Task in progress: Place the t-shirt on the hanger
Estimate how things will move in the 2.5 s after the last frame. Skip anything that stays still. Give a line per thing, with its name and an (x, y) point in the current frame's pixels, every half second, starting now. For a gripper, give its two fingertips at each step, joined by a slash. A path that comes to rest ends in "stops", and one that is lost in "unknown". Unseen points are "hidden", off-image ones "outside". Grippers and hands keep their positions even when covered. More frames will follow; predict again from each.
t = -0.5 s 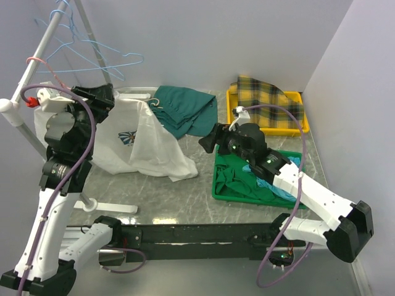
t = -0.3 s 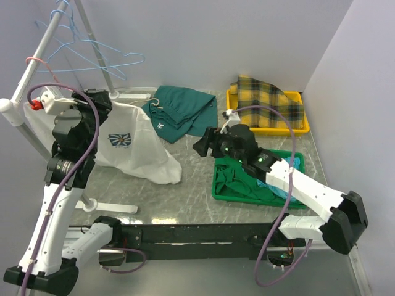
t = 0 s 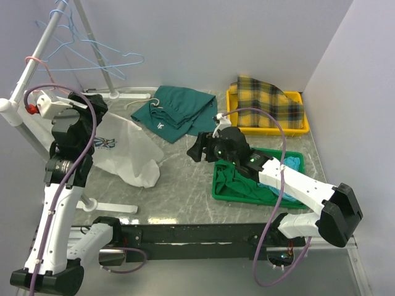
white t-shirt: (97, 139) (92, 136) stops
robot's left gripper: (87, 110)/(98, 95) (66, 118)/(81, 101) (88, 106)/(108, 97) (127, 97)/(144, 95) (173, 122)/(193, 123) (177, 156)/(197, 158)
robot's right gripper: (188, 152)/(203, 150) (188, 151)/(203, 149) (192, 148)/(208, 147) (201, 138)/(218, 138) (220, 148)/(236, 151) (232, 154)/(247, 158)

